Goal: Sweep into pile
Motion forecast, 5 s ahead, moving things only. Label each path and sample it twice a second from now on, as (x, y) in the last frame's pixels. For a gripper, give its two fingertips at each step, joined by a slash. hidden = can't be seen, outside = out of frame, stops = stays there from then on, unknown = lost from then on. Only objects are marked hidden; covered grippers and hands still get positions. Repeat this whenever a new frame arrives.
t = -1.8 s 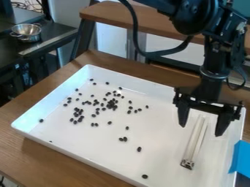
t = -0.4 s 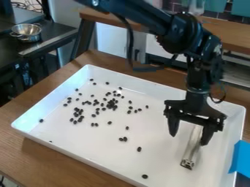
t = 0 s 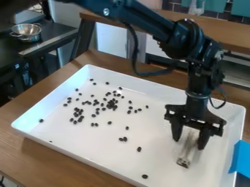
silver metal bar: (191, 141) (177, 136) (143, 127) (117, 122) (86, 118) (64, 108) (85, 98) (131, 113) (153, 139) (157, 159) (136, 153)
black beans: (102, 110) (102, 110) (102, 110) (98, 110) (87, 107) (78, 105) stops
black robot gripper: (176, 141)/(200, 150) (168, 136)/(185, 142) (134, 127)/(148, 132) (108, 121)/(122, 126) (75, 117)/(88, 123) (53, 108)/(66, 115) (75, 96)/(89, 101) (122, 114)/(139, 116) (145, 142)/(163, 143) (149, 162)/(166, 163) (127, 155)/(144, 157)

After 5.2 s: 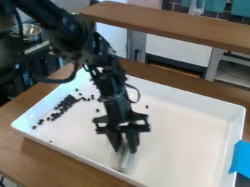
silver metal bar: (126, 148) (105, 140) (85, 132) (64, 125) (64, 123) (116, 96) (150, 103) (151, 110) (150, 111) (125, 102) (117, 96)
black beans: (78, 105) (77, 106) (76, 106) (75, 106) (75, 106) (75, 106) (75, 106) (75, 106) (76, 105) (76, 103) (78, 100)
black robot gripper: (116, 151)/(133, 153) (96, 142)/(111, 146) (75, 134)/(89, 139) (55, 125)/(68, 131) (55, 121)/(69, 128) (108, 98)/(124, 100) (142, 105)/(157, 107) (144, 113)/(159, 115) (143, 114)/(157, 116) (116, 104)/(130, 106) (108, 98)/(121, 101)

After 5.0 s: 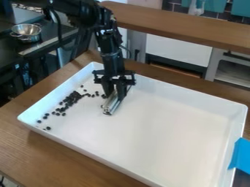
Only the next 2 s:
silver metal bar: (117, 96) (91, 91) (106, 95) (132, 101) (147, 104)
black beans: (78, 100) (70, 99) stops
black robot gripper: (108, 98)/(121, 101) (82, 90)/(95, 94) (98, 95)/(111, 98) (124, 103)/(138, 104) (139, 107)/(154, 109)

